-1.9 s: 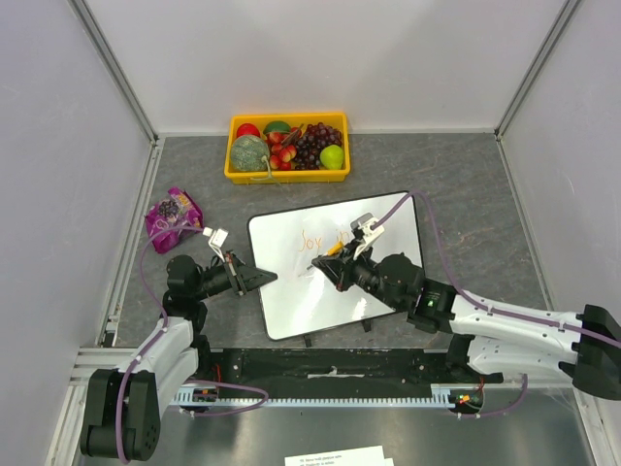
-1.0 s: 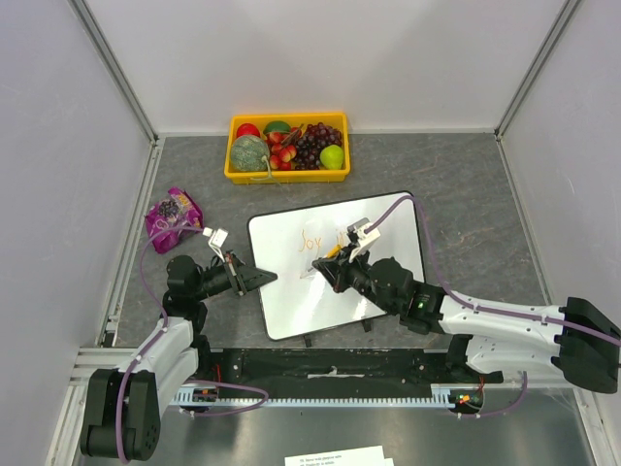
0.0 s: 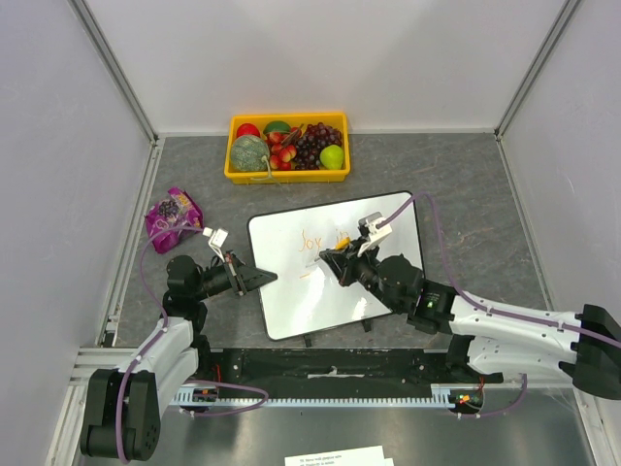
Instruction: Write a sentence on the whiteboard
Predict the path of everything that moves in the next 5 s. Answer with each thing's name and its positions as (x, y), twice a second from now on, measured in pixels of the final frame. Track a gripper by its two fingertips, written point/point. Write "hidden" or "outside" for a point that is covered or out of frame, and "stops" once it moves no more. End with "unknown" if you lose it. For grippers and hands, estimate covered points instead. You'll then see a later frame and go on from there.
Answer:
orange and white marker: (328, 253) (325, 255) (325, 260) (327, 268) (330, 266) (333, 260) (334, 258) (332, 261) (331, 265) (335, 263) (334, 258)
robot's right gripper: (325, 251)/(325, 251) (321, 253)/(321, 253) (323, 259)/(323, 259) (324, 266)/(324, 266) (328, 266)/(328, 266) (330, 255)/(330, 255) (331, 256)/(331, 256) (329, 258)/(329, 258) (329, 264)/(329, 264) (334, 261)/(334, 261) (329, 257)/(329, 257)

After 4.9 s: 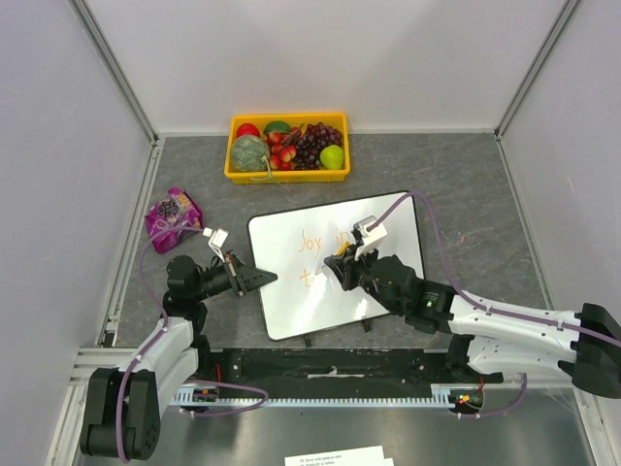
orange and white marker: (333, 258) (342, 256) (343, 258) (342, 260) (343, 264) (346, 260) (345, 258) (345, 262) (345, 269) (341, 273) (344, 265)
robot's right gripper: (330, 256)/(330, 256) (336, 254)/(336, 254) (344, 255)/(344, 255) (341, 256)/(341, 256) (340, 264)/(340, 264) (343, 259)/(343, 259) (343, 255)/(343, 255) (342, 261)/(342, 261) (342, 269)/(342, 269) (334, 274)/(334, 274) (341, 264)/(341, 264)

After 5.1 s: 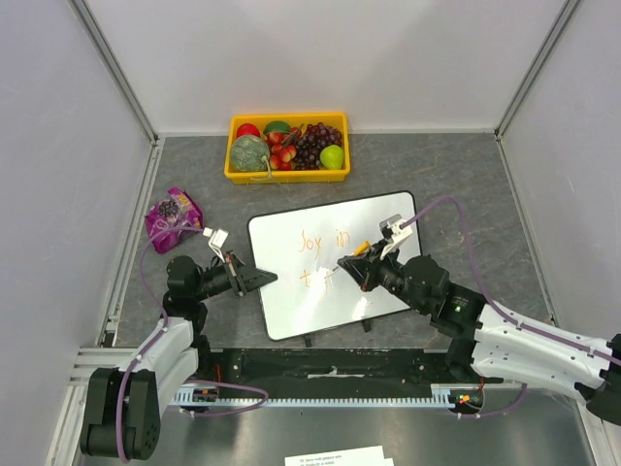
orange and white marker: (346, 259) (350, 255) (348, 257) (352, 255) (353, 254) (351, 255) (350, 259) (354, 259) (356, 254) stops
robot's right gripper: (343, 258)/(343, 258) (347, 254)/(347, 254) (346, 256)/(346, 256) (351, 252)/(351, 252) (350, 251)/(350, 251) (346, 251)/(346, 251) (346, 258)/(346, 258) (350, 259)/(350, 259) (354, 250)/(354, 250) stops

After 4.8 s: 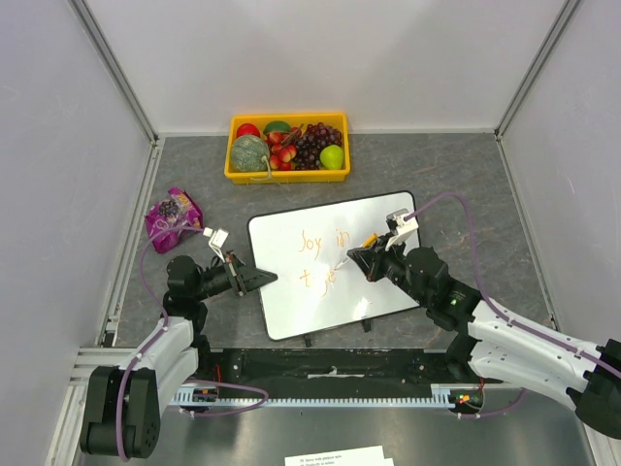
orange and white marker: (356, 251) (360, 252) (365, 251) (362, 247) (361, 252) (364, 256) (368, 247) (369, 243) (367, 245) (368, 255) (368, 255)
robot's right gripper: (353, 250)/(353, 250) (358, 250)/(358, 250) (363, 249)/(363, 249) (358, 245)/(358, 245) (358, 250)/(358, 250) (361, 258)/(361, 258) (364, 251)/(364, 251) (365, 239)/(365, 239) (364, 243)/(364, 243) (365, 258)/(365, 258) (364, 256)/(364, 256)

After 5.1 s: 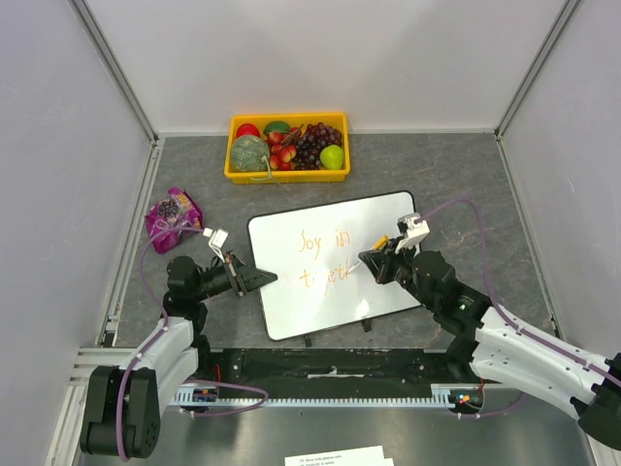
orange and white marker: (368, 254) (370, 251) (373, 253) (374, 253) (374, 253) (374, 253) (375, 252) (379, 247) (377, 246) (375, 252) (379, 252)
robot's right gripper: (364, 252)/(364, 252) (368, 245)/(368, 245) (370, 250)/(370, 250) (371, 257)/(371, 257) (372, 252)/(372, 252) (371, 253)/(371, 253) (372, 250)/(372, 250) (377, 246)/(377, 246) (374, 243)/(374, 243) (372, 252)/(372, 252) (376, 255)/(376, 255)

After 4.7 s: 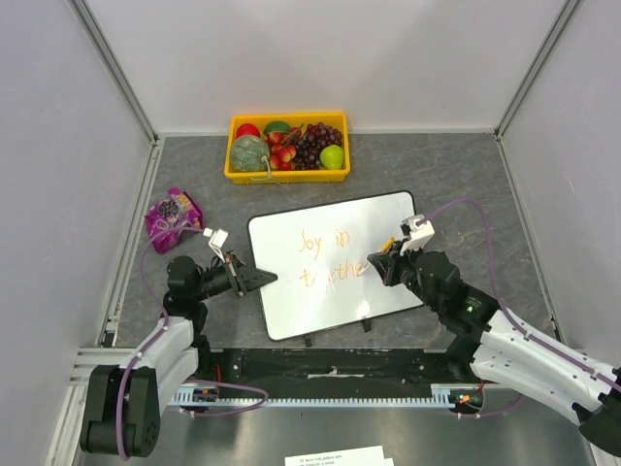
orange and white marker: (376, 255) (382, 249) (384, 245) (384, 243) (384, 243) (387, 241) (389, 238) (392, 238) (395, 239) (397, 240) (399, 242)
robot's right gripper: (373, 255)/(373, 255) (379, 251)/(379, 251) (381, 242)/(381, 242) (381, 242)/(381, 242) (378, 244)/(378, 244) (376, 241)/(376, 241) (385, 236)/(385, 236) (388, 238)/(388, 238) (391, 237)/(391, 237) stops

